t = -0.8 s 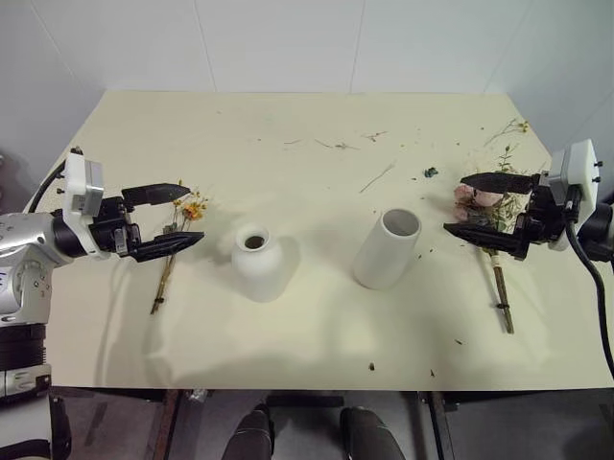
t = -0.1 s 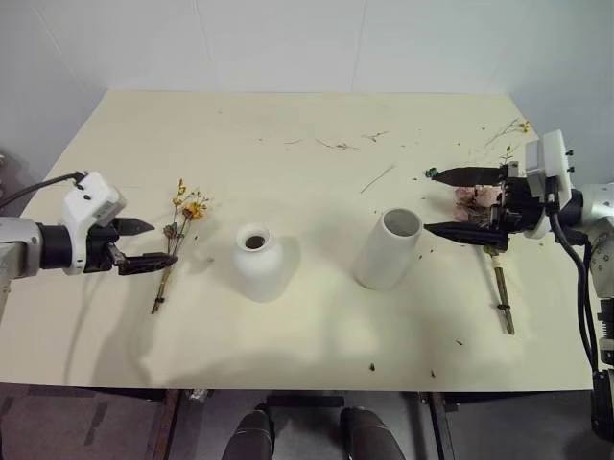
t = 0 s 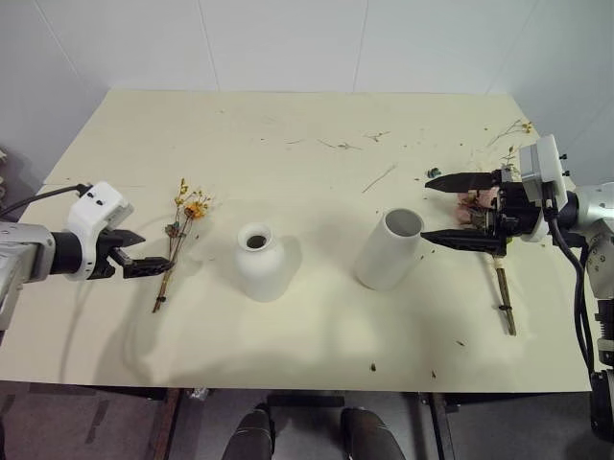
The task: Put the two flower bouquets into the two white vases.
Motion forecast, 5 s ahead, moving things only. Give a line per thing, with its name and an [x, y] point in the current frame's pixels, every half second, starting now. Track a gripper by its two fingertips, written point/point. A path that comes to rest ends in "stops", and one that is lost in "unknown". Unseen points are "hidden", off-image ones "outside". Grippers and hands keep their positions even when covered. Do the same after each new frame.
yellow dried flower bouquet: [177, 239] [177, 239] [172, 237] [183, 94] [215, 31] [239, 105] [254, 159] [251, 208] [245, 209] stops
pink rose bouquet: [491, 224] [491, 224] [491, 224] [491, 224] [491, 224] [491, 224] [491, 224] [491, 224] [489, 222] [488, 221] [507, 116]
left gripper: [147, 240]/[175, 264] [159, 273]/[188, 281] [153, 271]/[159, 273] [190, 170]/[193, 172] [237, 131]/[242, 136] [253, 185]/[258, 190] [254, 199]/[266, 220] [234, 198]/[258, 238] [221, 188]/[240, 237] [212, 182]/[226, 240] [228, 174]/[243, 231]
right gripper: [424, 185]/[419, 235] [415, 207]/[419, 263] [403, 207]/[406, 266] [413, 195]/[411, 249] [420, 183]/[413, 235] [429, 181]/[415, 232] [430, 176]/[414, 227] [442, 190]/[427, 231] [466, 231]/[455, 251] [485, 265]/[480, 269] [481, 182]/[477, 186]

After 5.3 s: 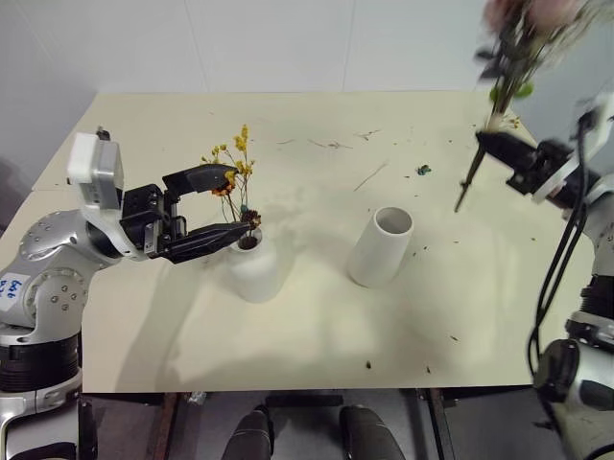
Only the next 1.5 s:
pink rose bouquet: [518, 53] [499, 53] [445, 106] [405, 149]
left gripper: [238, 170]/[252, 225] [234, 168]/[249, 221] [230, 165]/[245, 216] [216, 170]/[229, 219]
right gripper: [479, 132]/[476, 136] [469, 116]/[459, 129] [448, 145]/[430, 169] [459, 172]/[436, 208]

